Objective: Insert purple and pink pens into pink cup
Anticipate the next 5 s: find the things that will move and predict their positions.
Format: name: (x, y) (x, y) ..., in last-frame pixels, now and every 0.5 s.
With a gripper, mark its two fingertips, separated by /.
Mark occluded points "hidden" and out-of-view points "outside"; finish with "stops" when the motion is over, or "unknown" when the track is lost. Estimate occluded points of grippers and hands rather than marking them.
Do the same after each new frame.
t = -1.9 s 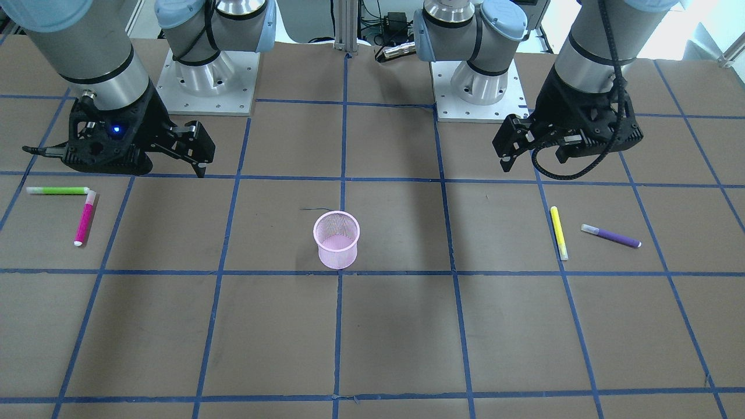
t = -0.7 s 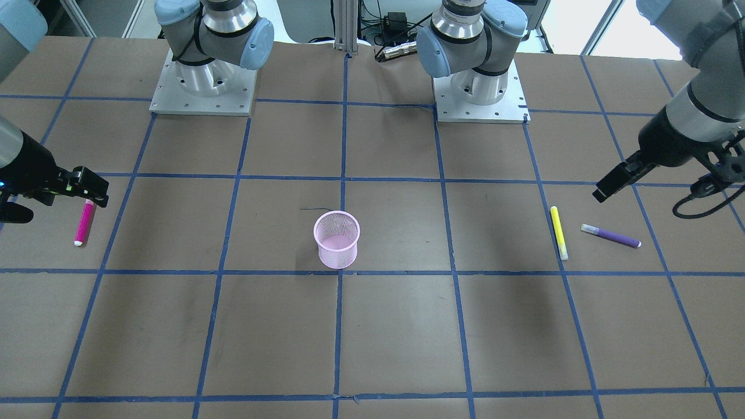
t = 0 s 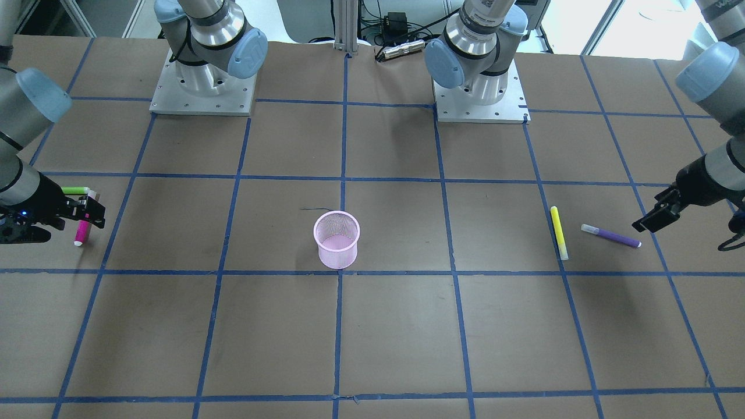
pink pen: (85, 219) (85, 219) (87, 218) (93, 222) (108, 237) (165, 236) (244, 226) (323, 217) (327, 223) (328, 229) (331, 236)
robot's left gripper: (655, 202)/(633, 227) (656, 215)/(638, 241) (648, 226)/(635, 248) (641, 236)/(632, 255) (634, 244)/(632, 248) (635, 244)/(633, 247) (637, 247)/(637, 247) (633, 244)/(628, 252) (637, 236)/(623, 256) (631, 237)/(619, 253) (625, 239)/(616, 251)
robot's right gripper: (103, 225)/(63, 226) (107, 229)/(71, 232) (100, 232)/(78, 233) (87, 233)/(79, 233) (92, 247)/(83, 247) (188, 273)/(179, 275) (284, 255)/(274, 257) (326, 228)/(316, 229) (329, 227)/(320, 228) (330, 239)/(321, 240) (332, 244)/(323, 245)

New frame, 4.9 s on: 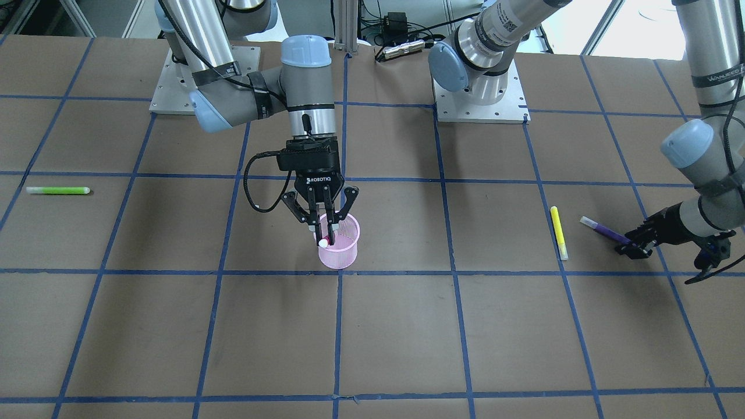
purple pen: (609, 233) (609, 233) (595, 259) (579, 288) (522, 297) (452, 280) (381, 252) (359, 242) (352, 236) (348, 233) (346, 233)
robot's left gripper: (626, 238)/(616, 252) (626, 243)/(621, 250) (642, 266)/(638, 270) (621, 303)/(615, 308) (522, 309)/(516, 315) (437, 290)/(431, 296) (393, 257)/(386, 263) (374, 244)/(367, 250) (371, 239)/(365, 244) (361, 232)/(354, 238) (368, 217)/(339, 242)
robot's right gripper: (331, 243)/(322, 244) (340, 244)/(317, 246) (345, 246)/(292, 249) (280, 235)/(218, 236) (216, 174)/(150, 179) (200, 146)/(139, 148) (198, 157)/(136, 157) stops

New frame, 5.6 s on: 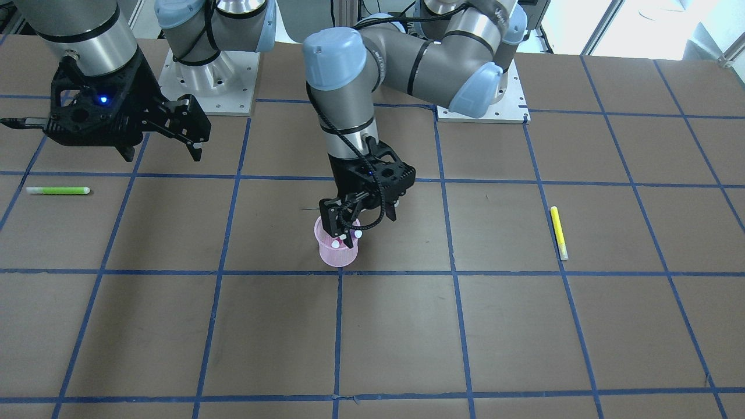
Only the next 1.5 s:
robot's left gripper: (426, 225)/(382, 246) (497, 213)/(444, 220) (531, 187)/(477, 187) (544, 156)/(491, 154)

